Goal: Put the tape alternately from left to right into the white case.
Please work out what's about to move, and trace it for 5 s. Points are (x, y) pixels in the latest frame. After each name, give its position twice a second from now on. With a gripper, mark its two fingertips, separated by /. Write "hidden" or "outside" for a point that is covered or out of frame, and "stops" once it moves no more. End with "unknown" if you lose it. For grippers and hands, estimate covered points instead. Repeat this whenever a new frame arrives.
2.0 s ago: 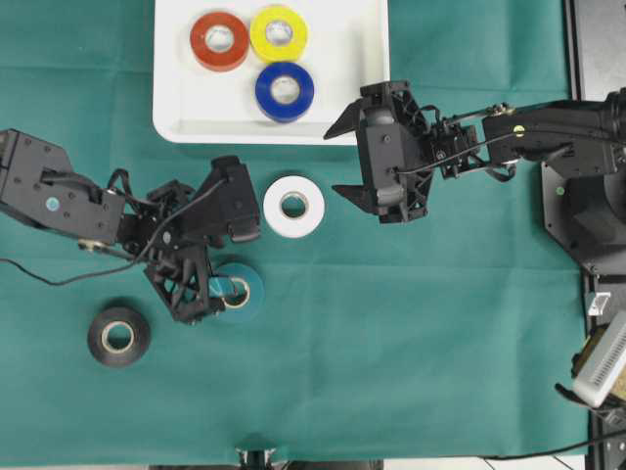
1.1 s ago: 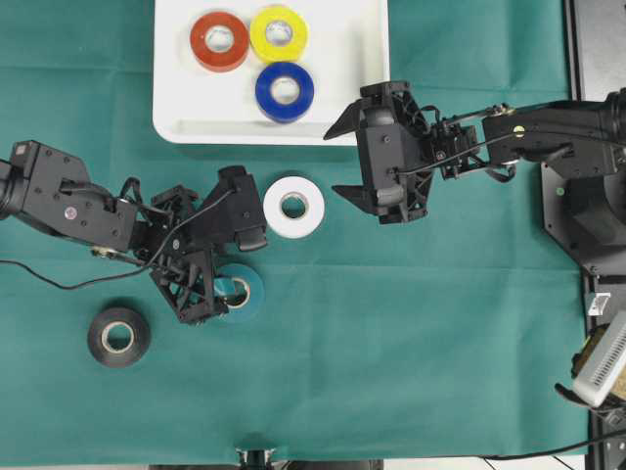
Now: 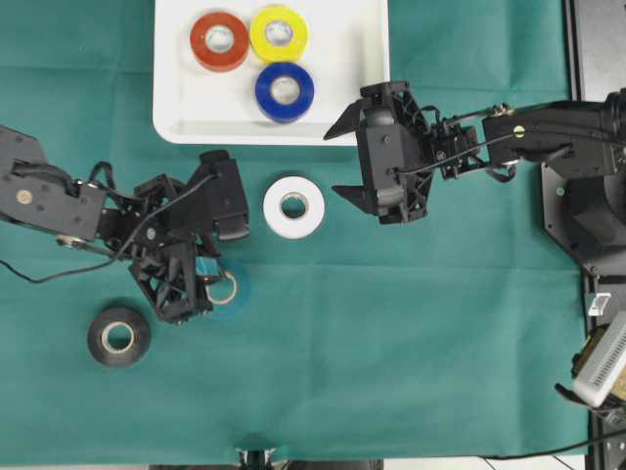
teal tape roll: (223, 288) (221, 226) (219, 148) (214, 105) (213, 86) stops
robot's left gripper: (221, 259)/(225, 275) (219, 198)/(223, 214) (216, 113)/(221, 128) (207, 70)/(213, 84) (209, 57)/(214, 72) (206, 36)/(224, 89) (205, 35)/(224, 91) (206, 68)/(219, 129) (201, 122)/(204, 185) (198, 148)/(196, 211) (197, 148)/(195, 211)
robot's right gripper: (337, 195)/(332, 135) (336, 195)/(332, 135) (336, 195)/(332, 135) (337, 196)/(332, 137) (336, 197)/(332, 137) (336, 197)/(331, 138) (336, 197)/(331, 138) (336, 198)/(331, 138) (336, 205)/(330, 145) (337, 209)/(330, 149) (329, 244)/(316, 185)

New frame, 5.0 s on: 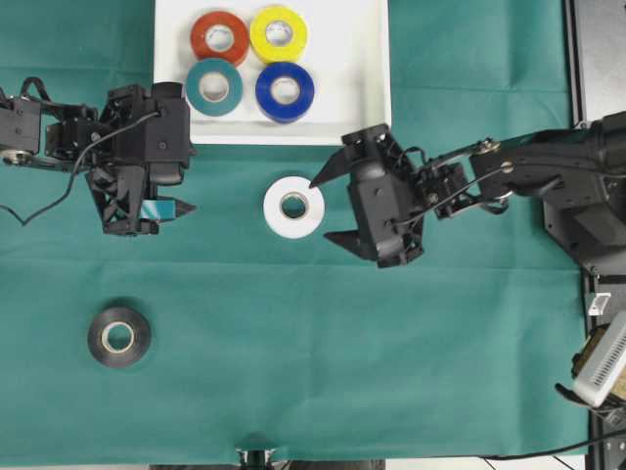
white tape roll: (293, 207) (293, 207) (293, 207) (293, 207) (293, 207) (296, 199) (299, 191) (302, 183) (319, 123) (335, 64) (346, 19)
robot's right gripper: (330, 242)/(317, 183) (318, 257)/(303, 199) (309, 256)/(296, 201) (305, 255)/(292, 201) (301, 244)/(293, 213) (298, 234)/(296, 226) (300, 234)/(298, 225) (309, 212)/(308, 203) (327, 134)/(327, 125) (336, 58)/(338, 49) (340, 42)/(343, 35)

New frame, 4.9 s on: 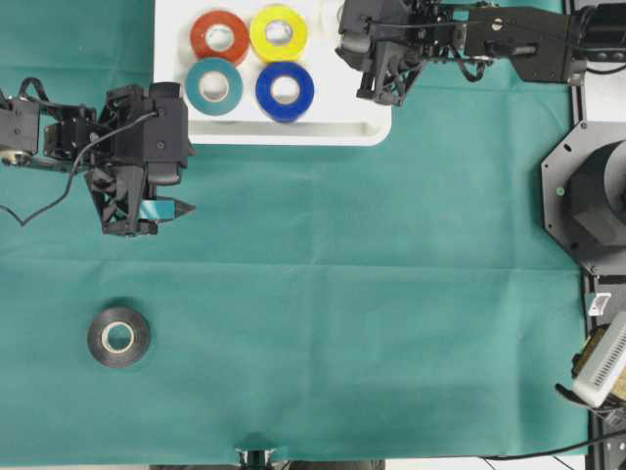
white tape roll: (347, 18) (342, 23) (337, 27) stops
robot's left gripper: (197, 149)/(195, 212) (196, 149)/(195, 212) (197, 148)/(195, 211) (196, 148)/(195, 211) (197, 149)/(195, 212) (196, 155)/(193, 218) (191, 189)/(181, 253) (165, 261)/(139, 324) (144, 288)/(113, 348) (147, 288)/(118, 345) (140, 304)/(127, 328)
robot's right gripper: (342, 44)/(345, 36) (337, 46)/(343, 29) (334, 68)/(352, 13) (351, 111)/(363, 51) (356, 170)/(356, 108) (358, 204)/(352, 141) stops

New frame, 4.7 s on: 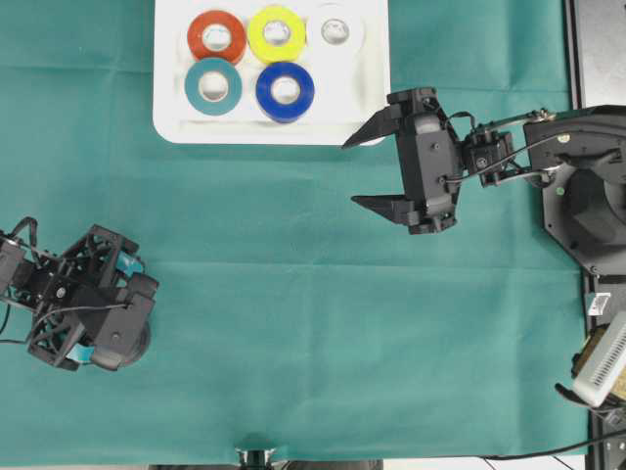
black tape roll: (118, 337) (121, 337) (125, 338) (142, 311) (177, 255) (236, 174) (292, 114) (318, 94) (322, 85) (338, 88) (338, 88)
robot's left gripper: (147, 288)/(118, 344) (138, 309)/(131, 323) (142, 311)/(135, 326) (156, 302)/(149, 318) (192, 227)/(189, 243) (245, 137)/(246, 153) (296, 83)/(299, 98) (321, 66)/(325, 81) (319, 48)/(328, 80) (313, 39)/(329, 101) (293, 57)/(306, 122)

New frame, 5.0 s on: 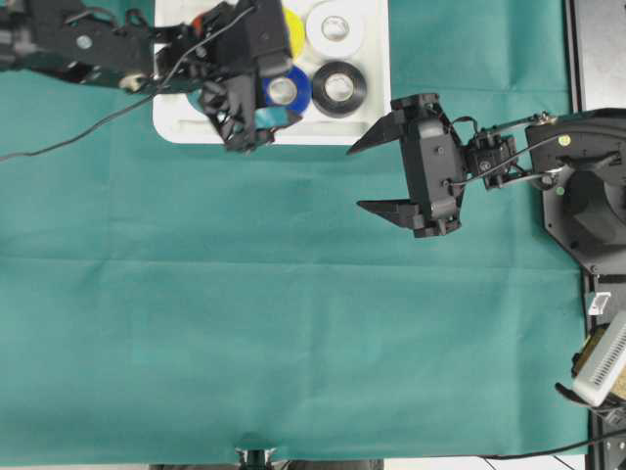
robot's left gripper: (292, 59)/(305, 124) (266, 105)/(272, 172) (226, 138)/(226, 206) (215, 140)/(214, 209) (207, 140)/(206, 209) (182, 136)/(180, 206) (166, 134)/(164, 205) (137, 128)/(135, 200) (108, 121)/(106, 195) (77, 113)/(75, 189) (52, 103)/(51, 180)
robot's right gripper: (363, 211)/(356, 150) (363, 212)/(356, 150) (363, 211)/(356, 150) (363, 212)/(356, 150) (364, 211)/(357, 149) (381, 209)/(374, 145) (391, 208)/(385, 145) (413, 206)/(409, 140) (432, 203)/(429, 137) (445, 200)/(444, 135) (462, 194)/(463, 131)

